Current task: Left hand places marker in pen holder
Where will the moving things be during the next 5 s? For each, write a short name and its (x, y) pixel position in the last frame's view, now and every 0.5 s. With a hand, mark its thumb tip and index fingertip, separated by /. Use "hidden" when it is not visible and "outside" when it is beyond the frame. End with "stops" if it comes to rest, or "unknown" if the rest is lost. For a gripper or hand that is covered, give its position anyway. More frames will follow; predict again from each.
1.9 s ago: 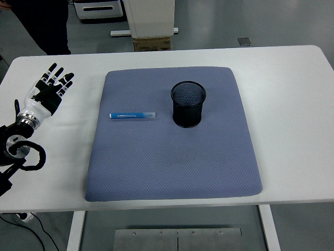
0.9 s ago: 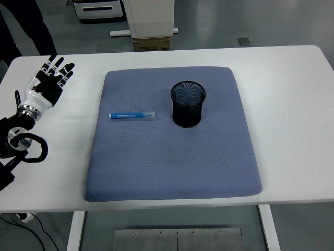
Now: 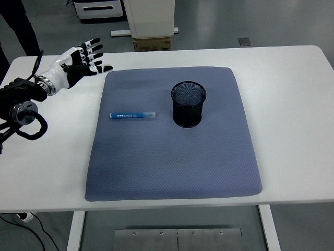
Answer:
blue marker: (132, 115) (132, 115) (132, 115) (132, 115) (132, 115) (132, 115) (132, 115) (131, 117) (130, 119) stops
black and white robot hand: (112, 68)/(100, 39) (135, 100)/(142, 60) (121, 111)/(144, 75) (122, 126)/(148, 94) (128, 135)/(156, 104) (131, 137)/(158, 106) (131, 135)/(156, 109) (132, 132)/(153, 116) (132, 129)/(147, 121) (132, 128)/(143, 124) (131, 128)/(141, 125)

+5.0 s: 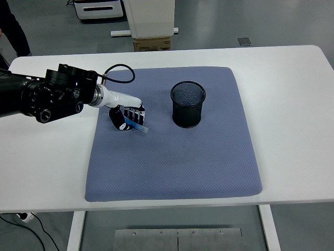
blue marker: (129, 122) (128, 117) (129, 118) (130, 120) (132, 116) (137, 103) (149, 88) (166, 77) (193, 75) (206, 80) (204, 92)
black and white robot hand: (130, 128)/(141, 125) (132, 123)/(138, 123) (132, 123)/(140, 122) (132, 124)/(140, 124) (134, 119)/(142, 119) (139, 107)/(147, 105) (150, 92)/(160, 89) (168, 80)/(177, 75) (195, 77)/(204, 70) (208, 82)/(216, 73) (209, 87)/(221, 73)

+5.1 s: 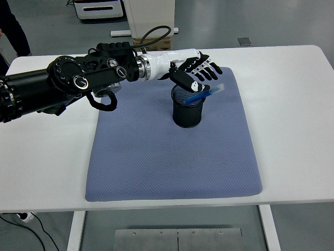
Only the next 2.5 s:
blue marker: (204, 94) (188, 104) stops
black and white robot hand: (209, 87)/(222, 73) (192, 69)/(199, 19) (150, 59)/(142, 17) (117, 56)/(98, 22) (102, 58)/(80, 30) (93, 63)/(72, 42)

